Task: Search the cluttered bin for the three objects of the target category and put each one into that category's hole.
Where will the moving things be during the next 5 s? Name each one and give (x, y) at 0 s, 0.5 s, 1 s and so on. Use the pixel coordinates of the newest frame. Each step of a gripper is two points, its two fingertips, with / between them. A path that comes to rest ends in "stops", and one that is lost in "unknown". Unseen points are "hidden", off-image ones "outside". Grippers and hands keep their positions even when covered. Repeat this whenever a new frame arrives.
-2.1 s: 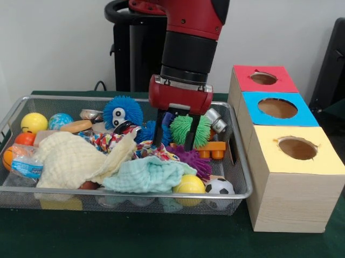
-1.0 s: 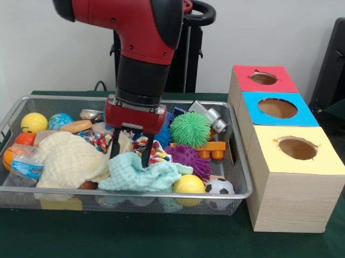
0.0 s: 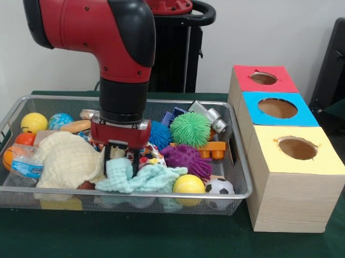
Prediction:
mint green cloth: (140, 178) (143, 179) (141, 178) (130, 175) (124, 173) (112, 165) (84, 152) (54, 140) (41, 139) (43, 139) (54, 144)
cream cloth: (74, 164) (76, 164) (74, 164) (66, 163) (61, 162) (54, 159) (39, 151) (22, 146) (11, 147) (10, 146) (18, 145)
multicolored dotted cloth: (125, 150) (126, 151) (126, 150) (121, 145) (113, 144) (98, 135) (68, 112) (40, 89) (28, 83) (31, 82) (47, 86)
gripper: (129, 178)/(109, 176) (125, 179)/(125, 179) (125, 175)/(125, 175) (100, 159)/(100, 159) (89, 160)/(89, 160) (75, 154)/(75, 154) (39, 122)/(39, 122) (6, 104)/(6, 104) (1, 104)/(1, 104) (6, 105)/(6, 105) (23, 111)/(23, 111)

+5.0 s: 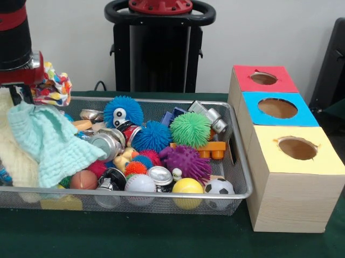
mint green cloth: (54, 144) (51, 145) (47, 148) stops
cream cloth: (18, 145) (18, 150) (18, 154) stops
multicolored dotted cloth: (47, 86) (52, 96) (67, 108) stops
gripper: (23, 111)/(23, 111) (39, 112)/(22, 115) (45, 113)/(22, 116) (73, 119)/(50, 123) (102, 131)/(80, 136) (113, 143)/(92, 149) (128, 146)/(109, 152) (136, 144)/(117, 150) (137, 144)/(118, 150) (137, 147)/(118, 153) (135, 152)/(116, 158)

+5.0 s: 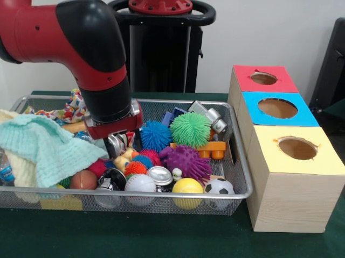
yellow plush duck: (126, 159) (126, 159) (126, 159) (125, 159) (124, 160) (124, 161) (125, 161) (134, 154) (136, 151) (133, 151) (130, 152)
crushed silver can: (110, 146) (110, 146) (113, 144) (113, 143) (111, 145) (110, 147) (111, 148) (114, 141) (113, 137) (110, 135) (107, 136)
blue spiky ball with eyes: hidden (124, 114) (124, 112) (124, 110) (124, 110) (124, 111) (124, 111) (124, 109) (124, 109) hidden (120, 106)
crushed red and black can: (129, 134) (130, 133) (132, 131) (134, 129) (134, 129) (134, 129) (134, 129) (137, 125) (140, 122) (142, 120) (143, 119)
gripper: (136, 151)/(116, 157) (130, 155)/(111, 161) (134, 151)/(115, 157) (131, 149)/(113, 155) (128, 154)/(110, 160) (127, 161)/(109, 167) (130, 162)/(112, 168) (147, 156)/(130, 163) (148, 150)/(131, 156) (141, 145)/(123, 150) (138, 145)/(120, 150)

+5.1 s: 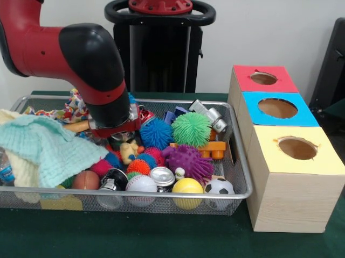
gripper: (135, 145)/(118, 150) (124, 147)/(124, 147) (123, 145)/(123, 145) (126, 148)/(126, 148) (123, 132)/(123, 132) (111, 108)/(111, 108) (122, 122)/(122, 122) (148, 139)/(148, 139) (140, 140)/(140, 140) (133, 141)/(133, 141) (129, 144)/(129, 144)

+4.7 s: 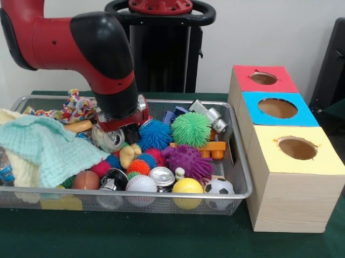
mint green cloth: (49, 149) (47, 150) (45, 150) (45, 150) (40, 150) stops
yellow plush duck: (129, 155) (129, 155) (129, 155) (129, 155) (127, 157) (127, 158) (127, 158) (128, 158) (130, 155) (131, 155) (131, 149)
crushed silver can: (108, 137) (104, 141) (96, 144) (94, 145) (82, 154) (83, 154) (84, 154) (85, 153) (85, 153) (86, 152) (87, 150)
gripper: (133, 142)/(133, 142) (128, 146)/(128, 146) (136, 143)/(119, 149) (136, 146)/(119, 152) (129, 164)/(111, 169) (131, 165)/(112, 170) (136, 161)/(118, 167) (137, 161)/(119, 166) (128, 163)/(128, 163) (129, 162)/(129, 162) (128, 153)/(128, 153)

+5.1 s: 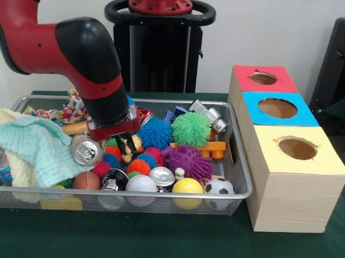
yellow plush duck: (131, 148) (126, 96) (112, 71) (104, 78) (130, 70) (157, 67) (179, 78) (206, 74) (226, 67) (234, 67) (236, 66)
blue spiky ball with eyes: (118, 111) (119, 114) (121, 115) (125, 119) (127, 122) stops
crushed red and black can: (143, 119) (152, 113) stops
gripper: (129, 157)/(129, 157) (123, 114)/(123, 114) (105, 82)/(105, 82) (93, 82)/(93, 82) (113, 82)/(113, 82) (145, 71)/(145, 71) (165, 81)/(165, 81) (195, 82)/(195, 82) (220, 69)/(220, 69) (227, 72)/(227, 72) (233, 75)/(233, 75)

